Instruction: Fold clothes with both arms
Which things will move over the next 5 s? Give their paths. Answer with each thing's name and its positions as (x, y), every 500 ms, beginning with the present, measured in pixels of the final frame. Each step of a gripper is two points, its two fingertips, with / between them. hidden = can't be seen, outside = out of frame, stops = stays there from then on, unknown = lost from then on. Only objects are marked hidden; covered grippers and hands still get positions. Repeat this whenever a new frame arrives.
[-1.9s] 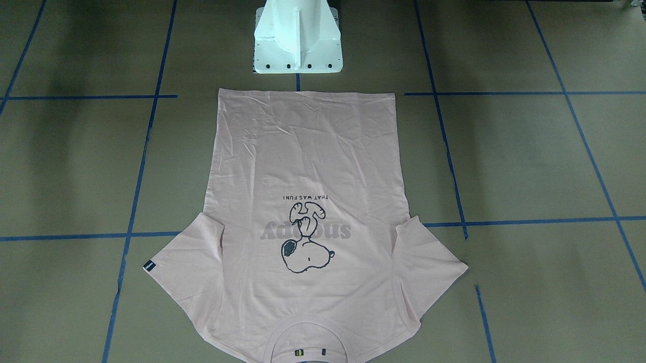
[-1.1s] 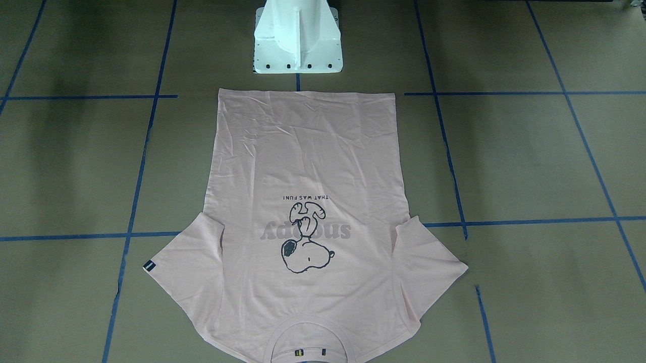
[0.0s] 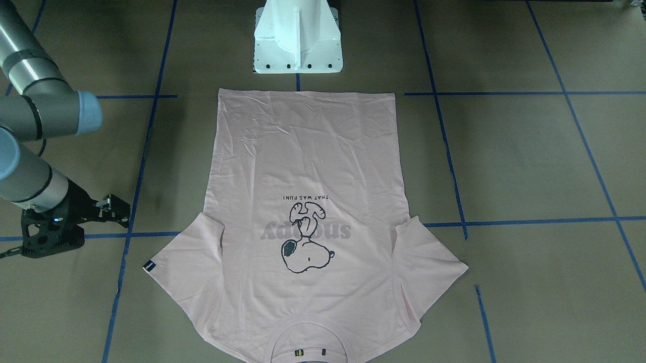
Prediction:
robot's left gripper: outside outside outside outside outside outside outside outside (633, 188)/(597, 177) (517, 231)/(483, 227) (484, 260)/(453, 258)
robot's right gripper: (126, 225)/(85, 235) (150, 274)/(114, 273) (159, 274)/(127, 273) (160, 272)/(144, 272) (162, 271)/(162, 271) (199, 265)/(198, 265) (244, 277)/(243, 277) (249, 288)/(236, 286) (255, 269)/(218, 266) (203, 217)/(167, 219) (172, 194)/(137, 197)

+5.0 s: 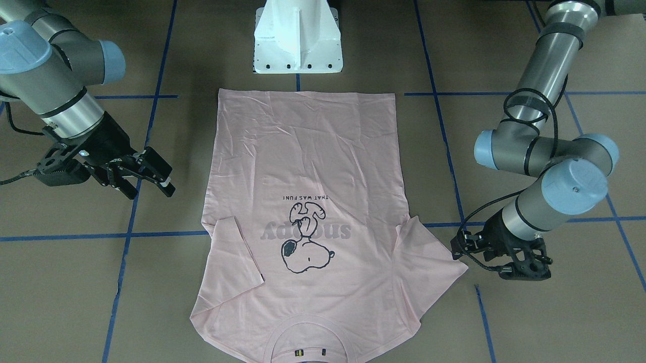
robot's left gripper: (485, 259)/(454, 257) (481, 270)/(453, 269) (474, 274)/(458, 273) (471, 274)/(458, 273) (464, 272)/(457, 272) (436, 275)/(436, 275) (374, 266)/(374, 266) (372, 282)/(371, 282) (383, 265)/(359, 265) (402, 191)/(374, 188) (421, 170)/(395, 167)
robot's right gripper: (172, 194)/(137, 197) (170, 193)/(136, 196) (171, 192)/(136, 195) (171, 192)/(136, 195) (171, 193)/(136, 196) (172, 193)/(137, 196) (173, 194)/(139, 196) (176, 193)/(141, 196) (187, 189)/(153, 191) (243, 157)/(214, 153) (260, 108)/(235, 100)

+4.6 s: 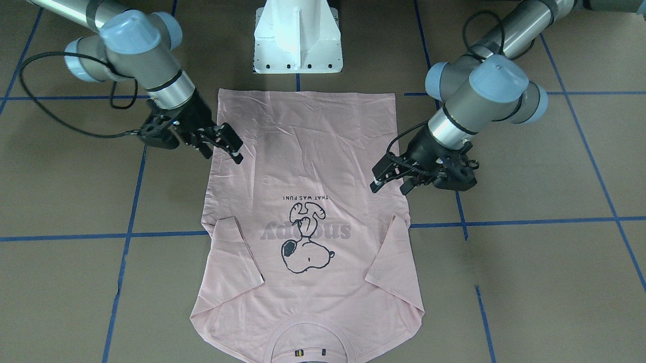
robot's left gripper: (405, 185)/(378, 182) (422, 170)/(395, 167) (424, 170)/(397, 168) (423, 170)/(396, 168) (423, 170)/(396, 168) (417, 160)/(391, 159) (399, 111)/(375, 114) (391, 93)/(368, 99) (395, 93)/(373, 99) (398, 96)/(376, 102) (396, 98)/(378, 103)
robot's right gripper: (247, 151)/(218, 146) (259, 106)/(235, 97) (239, 98)/(223, 90) (230, 98)/(215, 89) (224, 94)/(221, 92) (227, 85)/(227, 85) stops

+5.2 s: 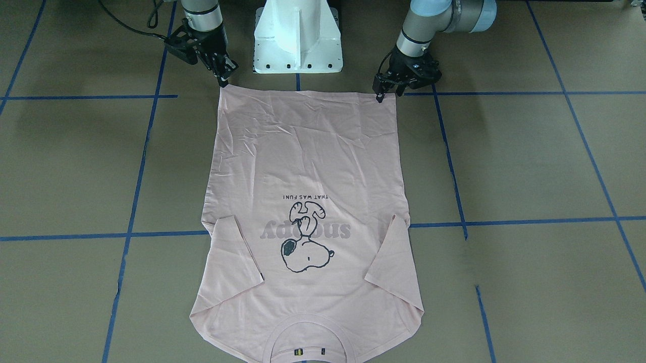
pink Snoopy T-shirt: (307, 231) (307, 223) (306, 214) (306, 206) (308, 220) (309, 235) (310, 241) stops
robot's left gripper: (390, 98)/(381, 101) (385, 98)/(384, 98) (377, 67)/(377, 67) (375, 72)/(374, 72) (385, 151)/(384, 152) (419, 209)/(418, 210) (423, 229)/(422, 229) (420, 254)/(419, 254) (419, 261)/(417, 262) (430, 245)/(406, 251) (432, 216)/(404, 224)
robot's right gripper: (224, 86)/(224, 86) (224, 87)/(223, 86) (210, 68)/(209, 68) (208, 88)/(208, 88) (210, 167)/(210, 167) (185, 240)/(184, 239) (195, 264)/(194, 264) (194, 275)/(193, 275) (201, 280)/(193, 275) (222, 266)/(190, 254) (226, 207)/(195, 200)

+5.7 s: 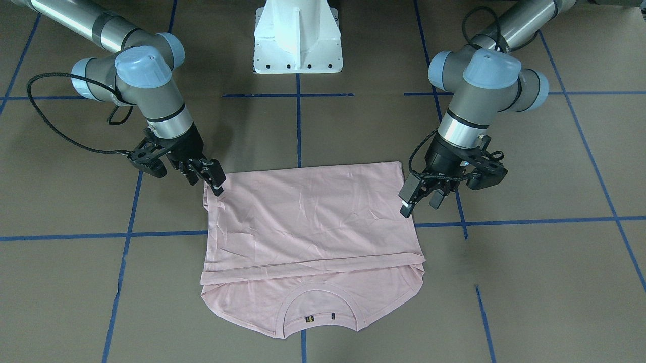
pink Snoopy T-shirt: (310, 244) (310, 244) (309, 243) (298, 232) (286, 217) (269, 182) (255, 154) stops
robot's left gripper: (431, 210)/(404, 217) (431, 211)/(403, 218) (431, 211)/(403, 218) (430, 210)/(402, 217) (426, 206)/(398, 211) (410, 190)/(381, 193) (385, 159)/(358, 163) (376, 141)/(350, 150) (375, 138)/(351, 147) (374, 140)/(353, 148) (373, 143)/(354, 150)
robot's right gripper: (220, 194)/(197, 184) (217, 187)/(195, 178) (219, 183)/(203, 176) (213, 178)/(213, 178) (198, 123)/(198, 123) (215, 48)/(213, 48) (208, 65)/(190, 59) (192, 132)/(167, 125) (185, 148)/(158, 143) (183, 151)/(156, 145) (182, 154)/(154, 147)

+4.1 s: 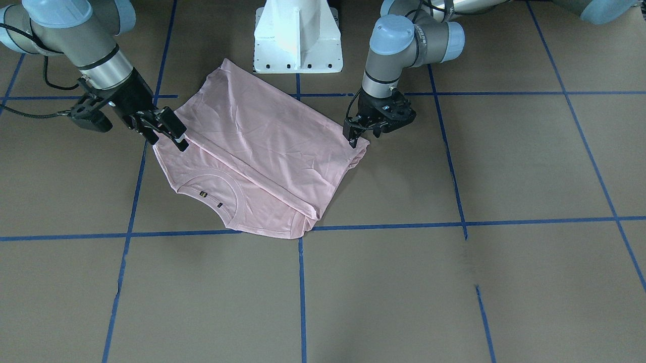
pink Snoopy T-shirt: (255, 154) (255, 154) (255, 154) (255, 154) (256, 154) (275, 163) (291, 183) (305, 207) stops
robot's left gripper: (374, 138)/(352, 148) (373, 141)/(353, 149) (373, 143)/(354, 151) (371, 145)/(355, 151) (366, 150)/(363, 151) (382, 169)/(381, 169) (388, 241)/(387, 241) (387, 292)/(385, 292) (420, 271)/(403, 277) (426, 251)/(409, 256) (425, 250)/(408, 255)
robot's right gripper: (185, 149)/(158, 143) (182, 153)/(155, 146) (182, 154)/(155, 147) (182, 155)/(155, 148) (182, 156)/(155, 149) (183, 156)/(155, 149) (183, 156)/(155, 150) (190, 157)/(163, 151) (234, 156)/(204, 151) (289, 129)/(256, 125) (291, 120)/(258, 118)

